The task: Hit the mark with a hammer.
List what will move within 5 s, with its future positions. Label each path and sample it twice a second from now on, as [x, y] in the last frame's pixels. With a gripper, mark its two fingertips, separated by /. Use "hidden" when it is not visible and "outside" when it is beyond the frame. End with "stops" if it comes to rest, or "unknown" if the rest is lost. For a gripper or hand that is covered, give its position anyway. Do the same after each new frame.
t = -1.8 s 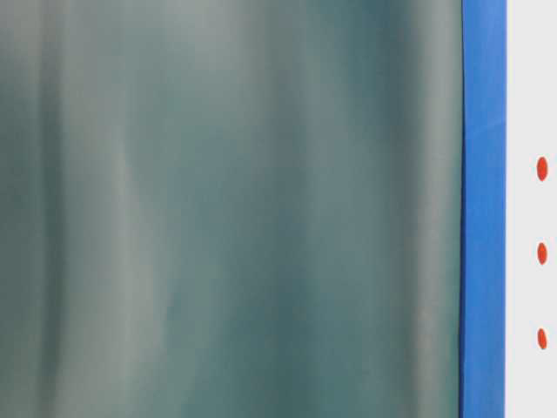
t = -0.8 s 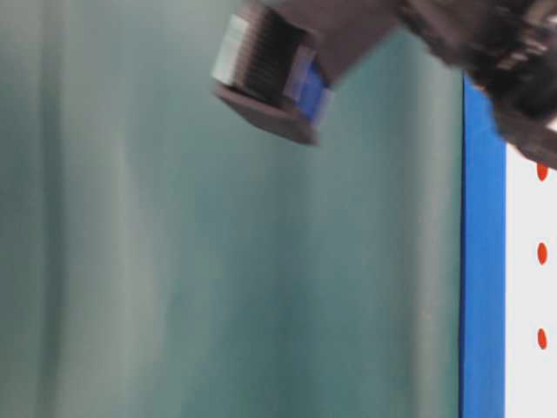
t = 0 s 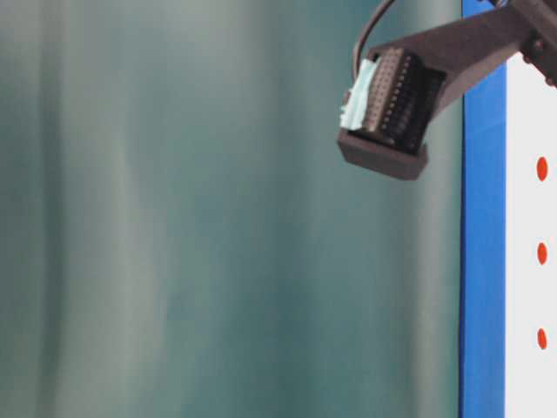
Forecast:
wooden mallet: hidden hidden [454, 281] [406, 276] [371, 267] [320, 270] [283, 270] stops
robot's left gripper: outside outside outside outside outside outside outside outside outside [239, 416]/outside [235, 390]/[176, 405]
robot's right gripper: outside outside [465, 161]/[466, 169] [403, 225]/[403, 223] [381, 231]/[377, 229] [318, 255]/[307, 256] [299, 260]/[286, 260] stops

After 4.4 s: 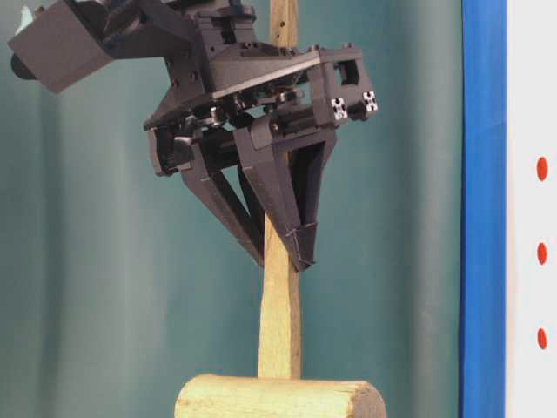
wooden mallet: [280, 270] [280, 271] [280, 271] [290, 279] [321, 290] [332, 288] [333, 287] [333, 287] [331, 288] [334, 261] [338, 227]
robot's left gripper: outside [240, 388]/[166, 408] [223, 392]/[181, 403] [214, 402]/[171, 414] [215, 409]/outside outside outside outside outside outside outside
robot's right gripper: [294, 260]/[282, 260] [295, 260]/[282, 260] [296, 259]/[284, 258] [309, 257]/[272, 253] [352, 253]/[306, 251] [328, 268]/[300, 257] [374, 294]/[349, 279] [372, 281]/[370, 280] [368, 283]/[366, 282] [371, 251]/[369, 250] [377, 159]/[376, 159]

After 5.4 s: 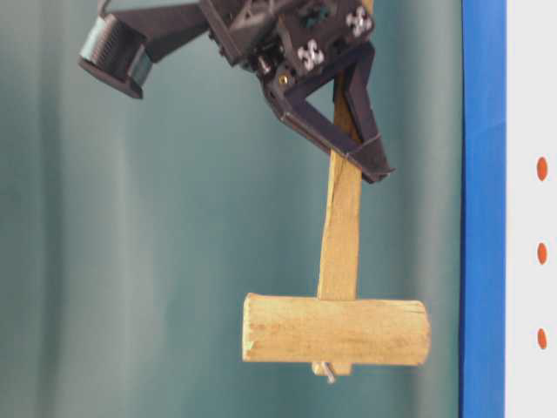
wooden mallet: [340, 209] [338, 207] [466, 217] [359, 170] [394, 147] [417, 125] [362, 83] [380, 71] [379, 73] [377, 103] [375, 190]
robot's right gripper: [378, 172]/[376, 171] [370, 176]/[369, 175] [510, 182]/[507, 180] [396, 140]/[395, 140] [427, 108]/[426, 108] [462, 100]/[460, 99] [396, 19]/[395, 20] [523, 1]/[520, 2] [421, 26]/[420, 27] [414, 29]/[413, 30] [415, 151]/[413, 150]

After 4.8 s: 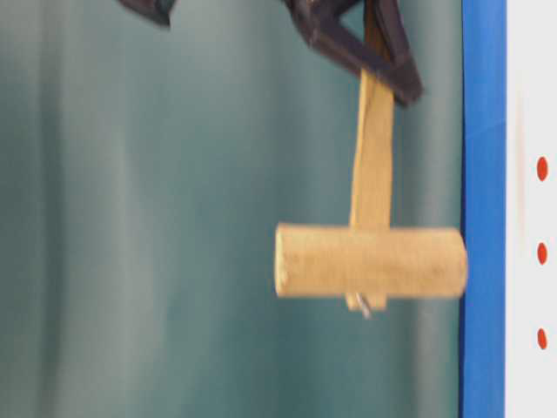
wooden mallet: [373, 148] [377, 253] [379, 268] [379, 268] [378, 264] [377, 260] [397, 268] [433, 285] [424, 284] [401, 283] [395, 288]
robot's left gripper: outside outside outside outside [313, 371]/[308, 396] [318, 370]/[318, 382] [310, 370]/[311, 382] [333, 381]/[327, 390] [348, 398]/[307, 385] [358, 416]/[307, 396] outside/[302, 403]
robot's right gripper: [410, 91]/[409, 91] [413, 229]/[412, 227] [411, 241]/[410, 239] [411, 241]/[409, 240] [419, 234]/[417, 233] [407, 232]/[406, 231] [406, 234]/[402, 229] [390, 245]/[379, 224] [382, 244]/[372, 224] [397, 240]/[373, 227] [441, 250]/[419, 240]

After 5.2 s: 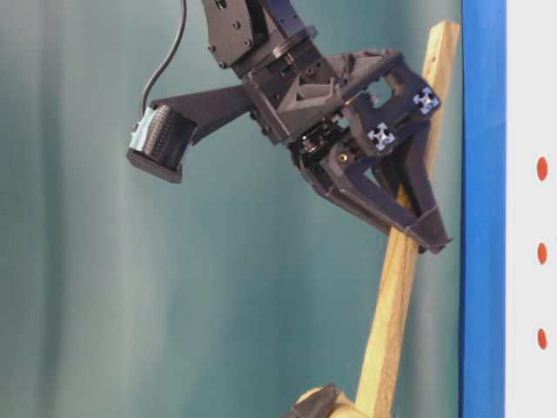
wooden mallet: [394, 289] [395, 288] [397, 288] [396, 267] [392, 234] [382, 217] [372, 222] hidden hidden hidden hidden
robot's left gripper: outside/[302, 403] outside/[302, 402] outside/[280, 394] outside outside outside outside outside outside stops
robot's right gripper: [431, 246]/[426, 244] [431, 246]/[426, 244] [434, 247]/[428, 245] [415, 228]/[411, 227] [404, 154]/[400, 154] [400, 135]/[397, 136] [445, 102]/[444, 108] outside outside outside outside

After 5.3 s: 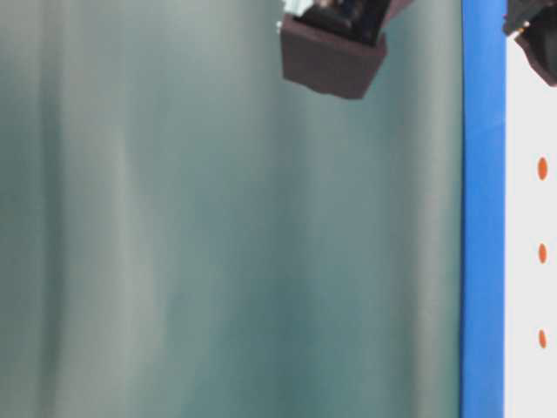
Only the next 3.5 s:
robot's right gripper: outside outside [450, 118]/[418, 160] [315, 5]/[319, 54] outside outside outside outside

